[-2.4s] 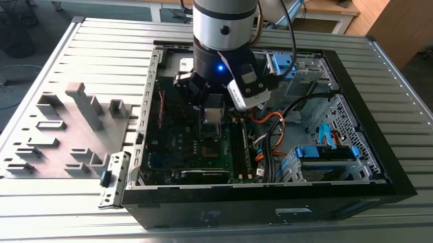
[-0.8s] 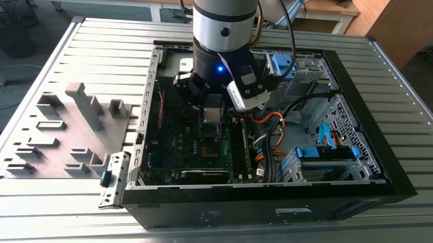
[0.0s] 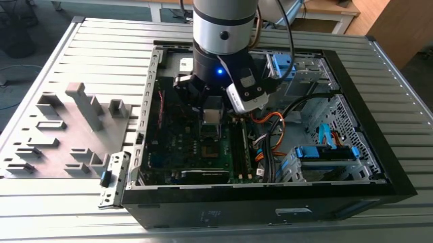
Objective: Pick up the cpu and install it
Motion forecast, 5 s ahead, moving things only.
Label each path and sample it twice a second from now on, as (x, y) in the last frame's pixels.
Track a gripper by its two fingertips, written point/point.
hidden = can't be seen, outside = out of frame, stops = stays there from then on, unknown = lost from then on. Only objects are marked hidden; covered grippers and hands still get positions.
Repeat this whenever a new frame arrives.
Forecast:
square silver CPU: (212, 117) (211, 120) (211, 122) (210, 124) (210, 124) (210, 124) (210, 125) (210, 128) (210, 130) stops
gripper: (222, 117)/(204, 116) (222, 119)/(203, 119) (221, 122)/(203, 122) (221, 124)/(203, 123) (221, 124)/(203, 124) (221, 124)/(203, 124) (221, 125)/(203, 124) (220, 128)/(203, 127) (220, 131)/(203, 130) stops

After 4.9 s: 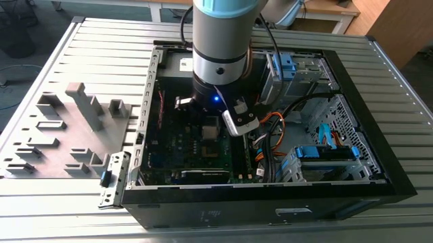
square silver CPU: (210, 133) (209, 135) (209, 137) (209, 139) (209, 141) (209, 144) (209, 145) stops
gripper: (220, 133)/(202, 132) (219, 135)/(202, 134) (219, 137)/(202, 137) (219, 139)/(202, 139) (218, 141)/(202, 141) (218, 144)/(202, 143) (218, 146)/(202, 145) stops

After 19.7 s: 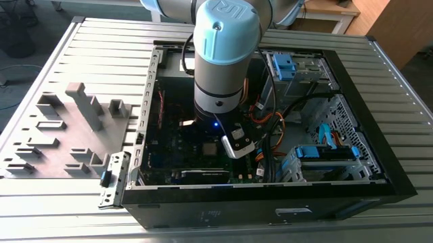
gripper: (220, 148)/(202, 148) (220, 148)/(202, 148) (220, 148)/(202, 148) (220, 146)/(202, 146) (220, 146)/(202, 146) (219, 146)/(204, 146) (215, 146)/(208, 146) (211, 146)/(211, 146) stops

